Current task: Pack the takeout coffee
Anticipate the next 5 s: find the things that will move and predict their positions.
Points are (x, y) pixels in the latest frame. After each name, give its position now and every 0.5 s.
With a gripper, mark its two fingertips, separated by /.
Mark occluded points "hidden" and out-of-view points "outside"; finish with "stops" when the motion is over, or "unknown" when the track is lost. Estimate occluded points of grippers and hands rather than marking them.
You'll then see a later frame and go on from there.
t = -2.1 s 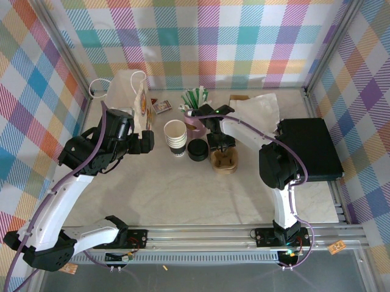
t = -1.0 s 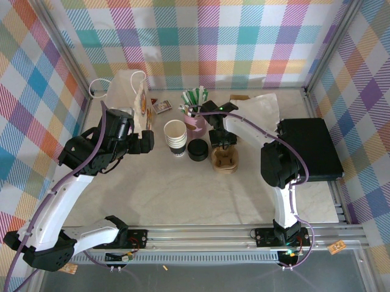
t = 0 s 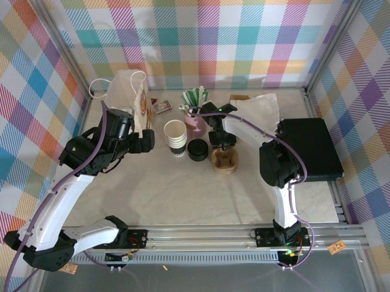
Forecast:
brown pulp cup carrier: (224, 148) (224, 148) (224, 147) (226, 146) (227, 144) stops
robot's left gripper: (120, 135)/(147, 135) (120, 135)/(147, 135) (120, 134)/(148, 133) (119, 133)/(147, 132) (109, 127)/(138, 124) (86, 103)/(113, 93) (89, 90)/(108, 82) (96, 95)/(109, 90) (103, 94)/(112, 91) (110, 95)/(111, 94) (111, 100)/(111, 100)
robot's right gripper: (219, 147)/(228, 145) (221, 147)/(227, 146) (221, 147)/(228, 146) (224, 144)/(230, 143) (226, 145)/(232, 144) (227, 140)/(233, 140) stops

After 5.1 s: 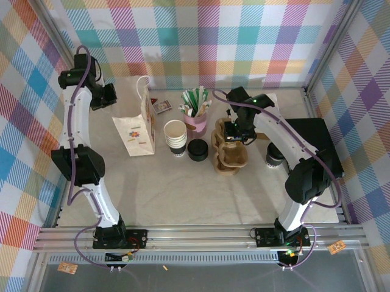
white paper bag: (133, 116) (134, 135) (144, 151) (150, 165) (151, 168) (149, 167) (149, 167) (148, 167) (145, 168) (149, 171) (163, 169)
brown pulp cup carrier: (230, 143) (230, 145) (233, 148) (235, 146) (236, 145) (236, 145) (236, 145) (236, 143) (235, 139) (230, 130) (225, 124)
robot's left gripper: (111, 103)/(111, 103) (111, 126)/(111, 126) (121, 144)/(121, 144) (127, 157)/(130, 156) (119, 160)/(127, 155) (123, 158)/(128, 155) (125, 159)/(128, 158) (126, 162)/(129, 161) (123, 158)/(123, 158) (126, 161)/(126, 161) (147, 157)/(147, 157)
robot's right gripper: (229, 140)/(235, 140) (229, 143)/(234, 143) (232, 147)/(237, 147) (233, 143)/(238, 143) (233, 142)/(239, 142) (233, 142)/(239, 142) (233, 142)/(239, 142) (234, 141)/(239, 141) (234, 138)/(239, 138) (230, 127)/(235, 128) (225, 116)/(230, 119)

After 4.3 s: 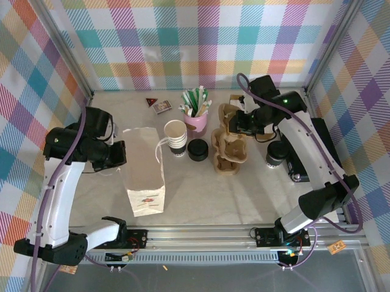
white paper bag: (144, 172) (158, 170) (172, 168) (186, 167) (189, 169) stops
brown pulp cup carrier: (233, 133) (227, 126) (221, 119) (215, 113) (208, 118) (200, 123) (190, 129) (185, 136) (181, 142) (181, 143) (180, 139)
robot's left gripper: (122, 160)/(122, 160) (139, 159)/(139, 159) (159, 156)/(159, 156) (169, 154)/(169, 154) (175, 153)/(175, 153) (168, 158)/(175, 156) (163, 164)/(168, 162) (166, 163)/(167, 163) (170, 161)/(170, 161) (168, 162)/(171, 161) (166, 163)/(169, 162)
robot's right gripper: (231, 131)/(236, 132) (227, 120)/(232, 122) (222, 113)/(226, 116) (220, 107)/(223, 111) (210, 110)/(213, 114) (203, 119)/(206, 123) (190, 126)/(193, 130) (184, 134)/(189, 137) (181, 139)/(185, 141) stops

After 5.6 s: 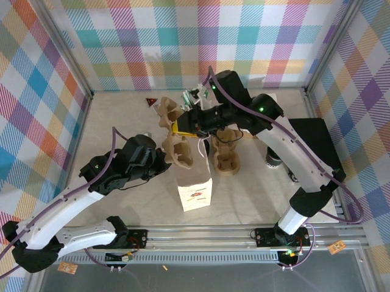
white paper bag: (191, 170) (191, 170) (191, 169) (192, 168) (193, 168) (194, 168) (194, 168) (195, 168) (196, 168) stops
brown pulp cup carrier: (174, 133) (178, 141) (182, 148) (187, 151) (189, 153) (191, 155) (192, 155) (193, 158) (195, 159) (197, 160) (197, 163)
robot's left gripper: (168, 161)/(169, 161) (168, 161)/(169, 160) (169, 160)/(169, 160) (171, 160)/(171, 160) (172, 159)/(172, 159) stops
robot's right gripper: (175, 131)/(179, 132) (177, 139)/(181, 140) (182, 146)/(187, 147) (185, 148)/(191, 147) (186, 152)/(192, 150) (187, 150)/(193, 148) (188, 155)/(194, 153) (190, 156)/(196, 154) (194, 159)/(200, 157) (194, 159)/(200, 157) (195, 162)/(200, 160)

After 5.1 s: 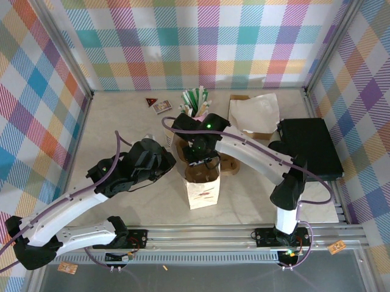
white paper bag: (199, 169) (195, 168) (193, 168) (191, 167) stops
brown pulp cup carrier: (197, 163) (195, 165) (194, 167) (192, 169) (191, 171) (191, 173) stops
robot's left gripper: (173, 160)/(173, 159) (171, 160)/(171, 160) (167, 162)/(167, 162) (165, 162)/(165, 162) (164, 162)/(164, 162) (164, 161)/(164, 161) (161, 162)/(161, 162) (159, 164)/(159, 164) stops
robot's right gripper: (194, 162)/(200, 160) (191, 165)/(197, 163) (190, 168)/(195, 165) (189, 170)/(194, 168) (188, 174)/(193, 171) (188, 177)/(193, 175) (188, 179)/(193, 176) (189, 180)/(194, 178) (189, 181)/(193, 179) (188, 181)/(194, 178) (182, 176)/(194, 171)

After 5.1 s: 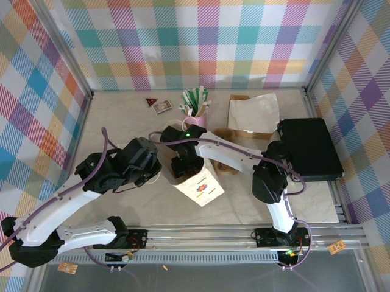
white paper bag: (188, 167) (184, 170) (179, 173) (177, 175) (179, 174) (180, 170) (177, 169) stops
brown pulp cup carrier: (194, 175) (187, 177) (180, 179) (179, 182) (179, 182) (178, 179) (175, 175) (178, 176) (177, 175) (179, 177) (180, 178)
robot's left gripper: (157, 166)/(157, 166) (156, 164)/(156, 164) (156, 165)/(156, 165) (150, 170)/(155, 166) (155, 173)/(160, 171) (161, 169)/(162, 169) (159, 168)/(159, 168) (159, 170)/(160, 170) (160, 167)/(160, 167) (155, 166)/(163, 163) (156, 167)/(164, 165)
robot's right gripper: (181, 174)/(193, 169) (177, 170)/(190, 165) (164, 166)/(177, 162) (164, 148)/(177, 145) (167, 128)/(181, 122) (206, 110)/(221, 105) (217, 113)/(231, 108) (217, 110)/(232, 106) (248, 114)/(268, 113) (274, 141)/(298, 147) (271, 143)/(291, 151)

